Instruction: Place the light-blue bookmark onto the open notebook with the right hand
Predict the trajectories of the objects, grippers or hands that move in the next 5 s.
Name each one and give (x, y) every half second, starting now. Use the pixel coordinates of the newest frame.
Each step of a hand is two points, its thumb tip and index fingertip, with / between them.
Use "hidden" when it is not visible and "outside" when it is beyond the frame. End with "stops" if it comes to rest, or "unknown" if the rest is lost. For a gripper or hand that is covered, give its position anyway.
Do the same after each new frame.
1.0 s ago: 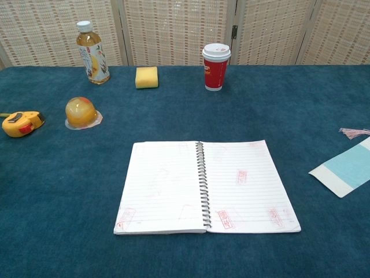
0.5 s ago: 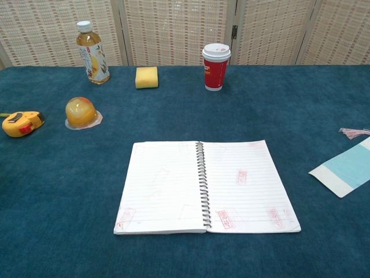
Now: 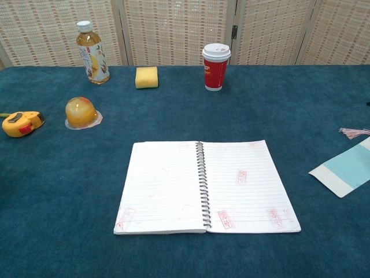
light-blue bookmark with pink tassel: (356, 165) (356, 165) (356, 165) (356, 165) (356, 165) (361, 169) (358, 162) (305, 136) (252, 165) (231, 182) (235, 188)
right robot hand: outside (369, 170)/(346, 149) (369, 172)/(343, 152) (369, 176)/(343, 155) (369, 176)/(338, 153) (369, 178)/(345, 159) (369, 170)/(346, 150) (323, 143)/(288, 123) (269, 161)/(233, 151) (248, 174)/(210, 168) (252, 178)/(213, 174)

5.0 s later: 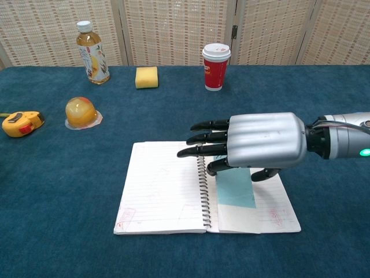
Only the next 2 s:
right robot hand: (252, 178)/(213, 174) (250, 177)/(211, 175) (248, 178)/(201, 175) (254, 160)/(192, 126) outside

